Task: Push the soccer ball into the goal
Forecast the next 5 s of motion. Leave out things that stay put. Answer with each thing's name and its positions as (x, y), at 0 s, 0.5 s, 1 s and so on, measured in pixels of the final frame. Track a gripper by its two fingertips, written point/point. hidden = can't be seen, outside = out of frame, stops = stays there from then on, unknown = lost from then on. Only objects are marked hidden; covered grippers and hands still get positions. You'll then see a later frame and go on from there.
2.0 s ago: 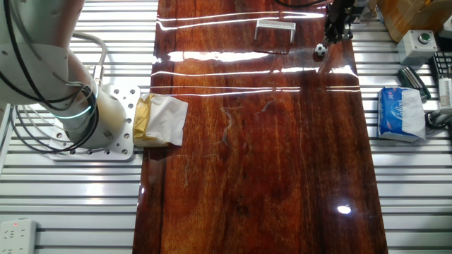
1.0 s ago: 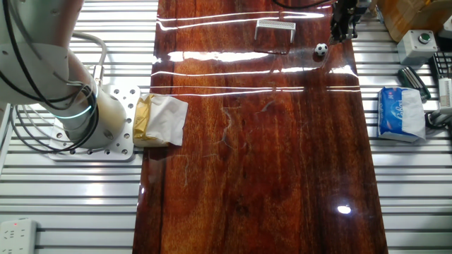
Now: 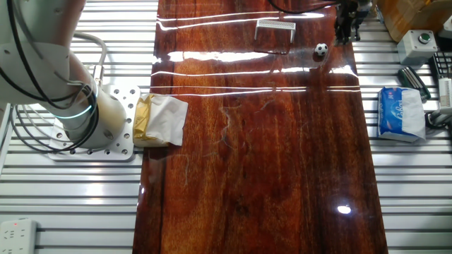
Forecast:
small black and white soccer ball: (321, 49) (321, 49) (321, 49) (321, 49) (318, 49) (309, 49) (297, 49) stops
gripper: (338, 48)/(338, 48) (340, 50)/(340, 50) (340, 51)/(340, 51) (338, 52)/(338, 52) (330, 57)/(330, 57) (321, 55)/(321, 55) stops

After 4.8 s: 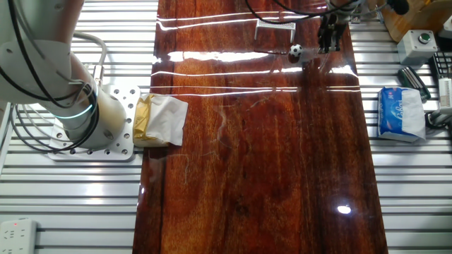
small black and white soccer ball: (296, 50) (296, 50) (296, 50) (296, 50) (296, 50) (296, 50) (296, 50) (290, 50) (281, 51) (273, 54) (270, 56)
gripper: (321, 56)/(321, 56) (321, 56)/(321, 56) (321, 56)/(321, 56) (322, 56)/(322, 56) (321, 56)/(321, 56) (316, 56)/(316, 56) (313, 56)/(313, 56) (303, 57)/(303, 57) (304, 55)/(304, 55) (304, 55)/(304, 55) (287, 64)/(287, 64)

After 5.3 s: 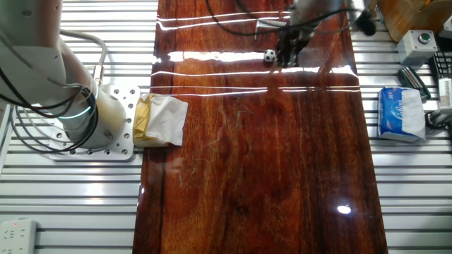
gripper: (277, 70)/(277, 70) (268, 72)/(268, 72) (270, 69)/(270, 69) (274, 64)/(274, 64) (278, 58)/(278, 58) (274, 58)/(274, 58) (270, 60)/(270, 60) stops

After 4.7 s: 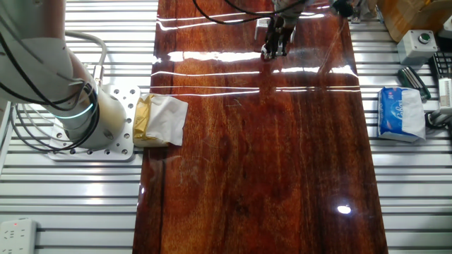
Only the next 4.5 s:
small black and white soccer ball: (267, 49) (267, 49) (267, 49) (267, 49) (267, 49) (267, 49) (268, 43) (269, 32) stops
gripper: (269, 62)/(269, 62) (269, 62)/(269, 62) (268, 62)/(268, 62) (268, 62)/(268, 62) (268, 62)/(268, 62) (268, 62)/(268, 62) (271, 56)/(271, 56) (273, 46)/(273, 46) stops

